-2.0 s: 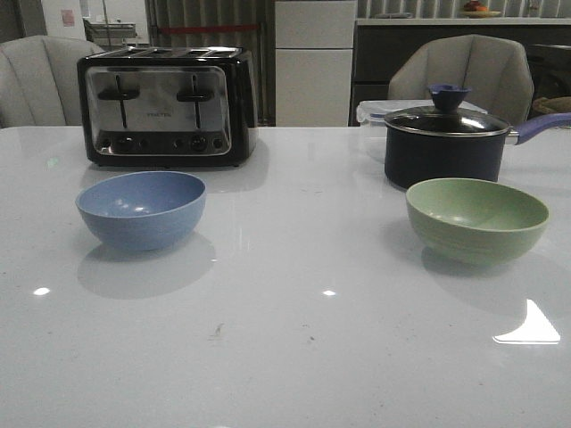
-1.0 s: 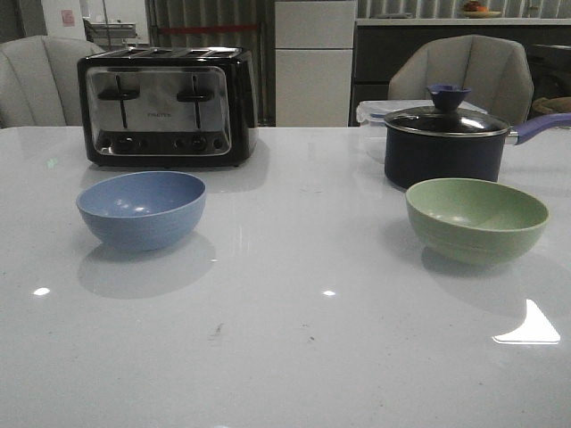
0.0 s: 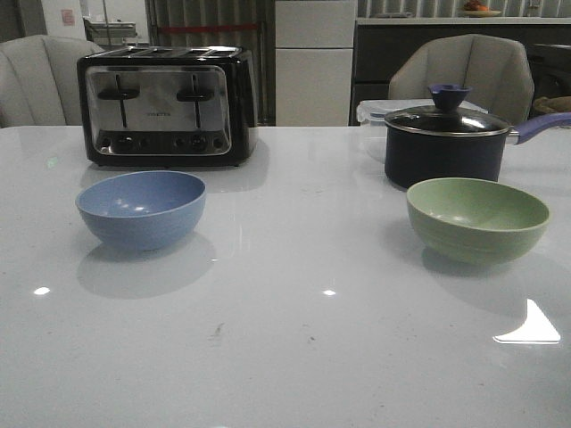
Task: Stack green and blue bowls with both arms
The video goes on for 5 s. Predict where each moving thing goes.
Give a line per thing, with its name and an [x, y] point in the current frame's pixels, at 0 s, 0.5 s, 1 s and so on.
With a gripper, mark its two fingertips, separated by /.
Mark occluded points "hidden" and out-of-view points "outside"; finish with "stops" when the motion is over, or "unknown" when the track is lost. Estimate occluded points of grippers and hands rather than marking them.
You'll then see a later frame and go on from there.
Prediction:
green bowl: [477, 221] [477, 221] [477, 221] [475, 221] [402, 216] [337, 218] [302, 254] [292, 265] stops
robot's right gripper: outside outside [527, 205]/outside [516, 219]/[542, 220] [514, 198]/[533, 198] [365, 211]/[382, 210] [328, 240]/[363, 236] [382, 99]/[424, 95] [557, 134]/outside outside outside

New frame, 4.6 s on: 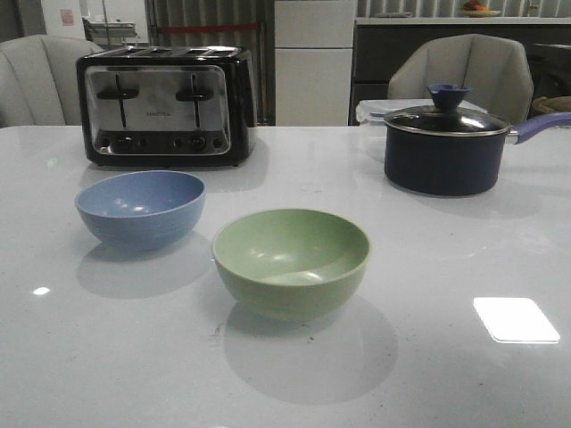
blue bowl: [141, 210] [141, 210] [141, 210] [144, 210] [154, 183] [219, 142] [259, 197] [291, 241] stops
robot's left gripper: outside outside/[21, 159] [51, 182]/[109, 193] [92, 216]/[117, 218] [94, 170]/[106, 171] [195, 133]/[205, 134] [250, 190]/[260, 193] [244, 217]/[276, 225] [193, 102]/[231, 113] outside/[11, 56] outside

